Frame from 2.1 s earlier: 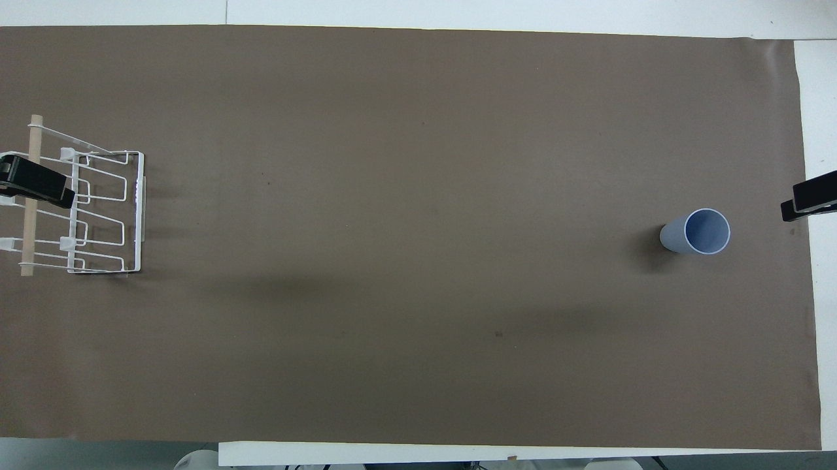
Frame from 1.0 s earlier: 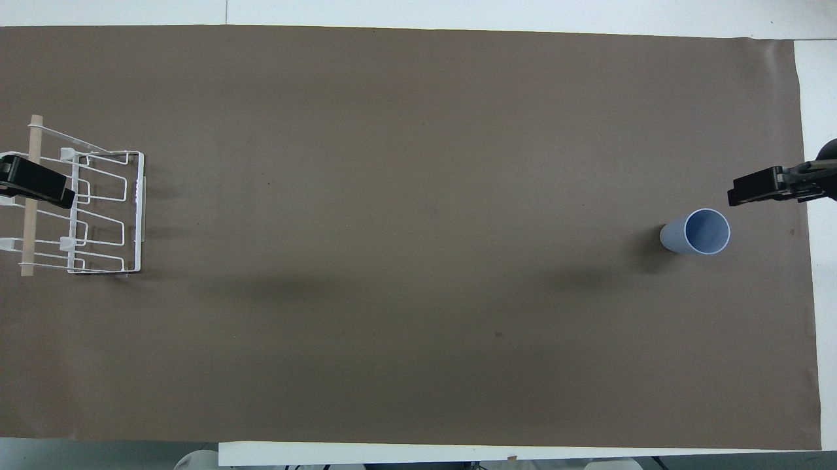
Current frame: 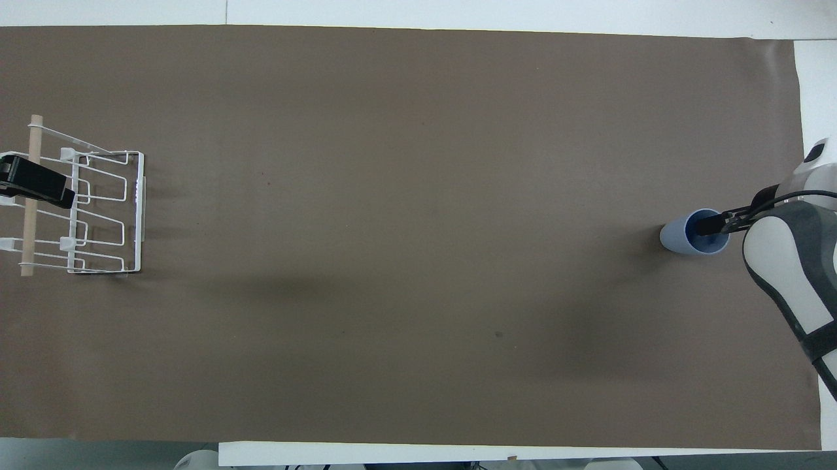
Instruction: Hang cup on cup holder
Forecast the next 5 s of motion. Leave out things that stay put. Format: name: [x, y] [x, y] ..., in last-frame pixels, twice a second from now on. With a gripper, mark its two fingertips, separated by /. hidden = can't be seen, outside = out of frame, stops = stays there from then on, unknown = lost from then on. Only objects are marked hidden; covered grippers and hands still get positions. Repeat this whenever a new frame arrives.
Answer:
blue cup: [696, 232] [696, 232] [695, 232] [686, 237] [550, 223] [480, 222] [409, 221] [343, 221] stops
robot's left gripper: [64, 198]/outside [64, 198]/outside [64, 198]/outside [66, 199]/outside [67, 191]/outside [211, 153]/[158, 205] [211, 153]/[158, 205] [213, 152]/[162, 205] [239, 153]/[188, 208] [249, 156]/[208, 219] [291, 182]/[282, 255]
robot's right gripper: [745, 218]/[697, 228] [730, 222]/[694, 229] [713, 227]/[707, 229] [702, 229]/[700, 230] [576, 219]/[574, 219] [431, 222]/[429, 222] [370, 222]/[368, 222] [368, 231]/[366, 230] stops

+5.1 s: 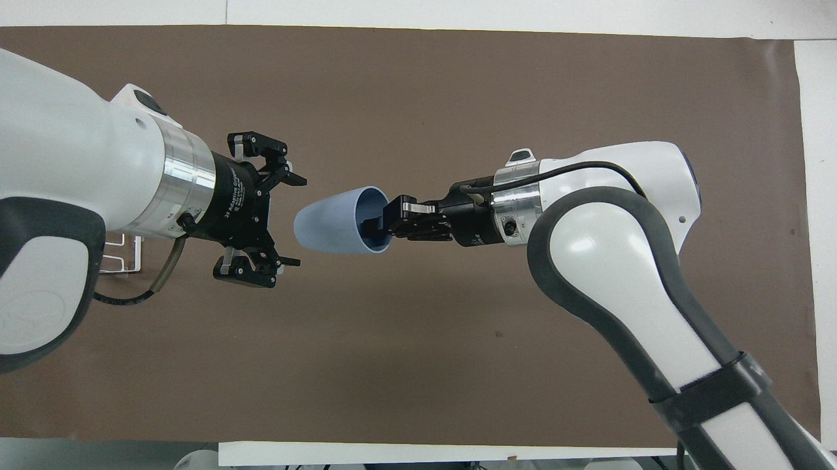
blue cup: [343, 221] [343, 221] [343, 221] [347, 220] [356, 220] [363, 226] [365, 227] [281, 218] hidden hidden [55, 138]
robot's left gripper: [297, 183]/[292, 257] [296, 168]/[300, 241] [322, 190]/[326, 260] [340, 187]/[345, 254] [350, 193]/[352, 247] [359, 198]/[358, 253] [360, 198]/[358, 253] [279, 190]/[266, 241] [163, 157]/[137, 202] [97, 138]/[81, 182] [60, 120]/[52, 167]
robot's right gripper: [368, 230]/[367, 230] [368, 230]/[367, 230] [368, 230]/[367, 230] [369, 232]/[368, 231] [373, 228]/[372, 228] [377, 233]/[363, 227] [442, 224]/[410, 204] [590, 198]/[548, 191] [716, 195]/[660, 195] outside/[775, 206] outside/[777, 205]

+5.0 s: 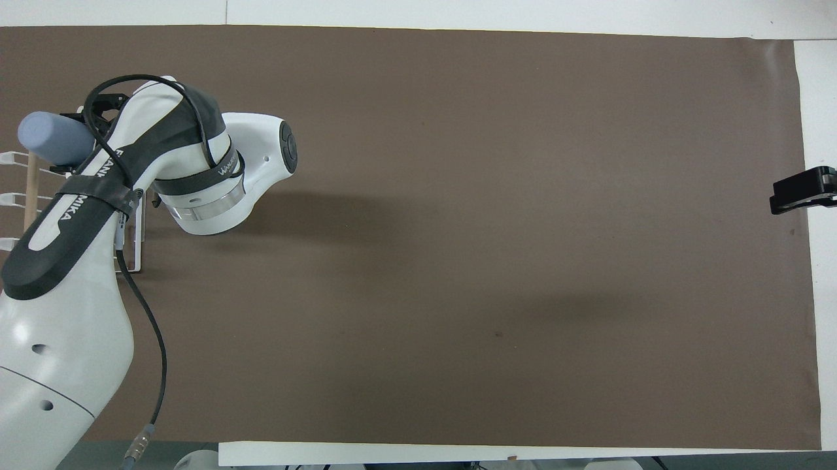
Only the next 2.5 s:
blue cup: [56, 138] [40, 137] [37, 139] [36, 140] hidden hidden
robot's left gripper: [62, 120]/[54, 167] [43, 120]/[36, 167] [41, 120]/[33, 167] [39, 122]/[31, 167] [56, 113]/[43, 167] [86, 110]/[71, 162]
robot's right gripper: outside/[776, 205] outside/[772, 216] outside/[765, 221] [833, 220]/[759, 222] stops

